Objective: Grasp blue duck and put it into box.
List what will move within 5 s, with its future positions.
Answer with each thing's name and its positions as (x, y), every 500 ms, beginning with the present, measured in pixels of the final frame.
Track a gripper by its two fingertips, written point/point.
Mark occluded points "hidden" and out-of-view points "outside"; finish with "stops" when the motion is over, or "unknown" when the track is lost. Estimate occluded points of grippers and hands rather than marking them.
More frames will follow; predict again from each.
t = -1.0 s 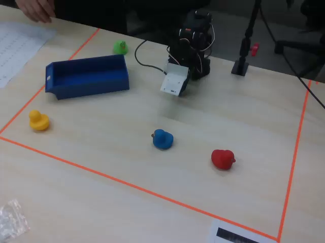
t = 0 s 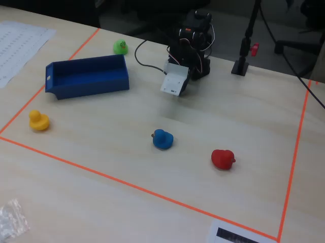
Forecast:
blue rubber duck: (162, 139) (162, 139) (162, 139) (162, 139) (162, 139) (162, 139) (161, 139) (159, 137) (141, 118) (74, 65) (90, 51)
gripper: (175, 96)/(176, 96) (175, 96)/(175, 96) (175, 96)/(175, 96) (160, 101)/(169, 104) (145, 133)/(165, 140) (140, 136)/(159, 144) (150, 137)/(168, 145) (149, 138)/(157, 141) (142, 129)/(146, 130) (67, 64)/(67, 65) (85, 49)/(84, 50)

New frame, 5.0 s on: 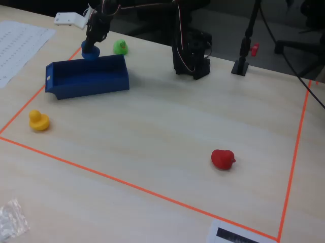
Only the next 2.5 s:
blue rubber duck: (90, 51) (88, 61) (89, 64) (91, 68) (92, 72) (92, 72)
gripper: (85, 49)/(84, 50) (83, 59)/(82, 60) (89, 62)/(88, 71) (128, 79)/(128, 79) (175, 98)/(175, 98) (177, 96)/(178, 97)

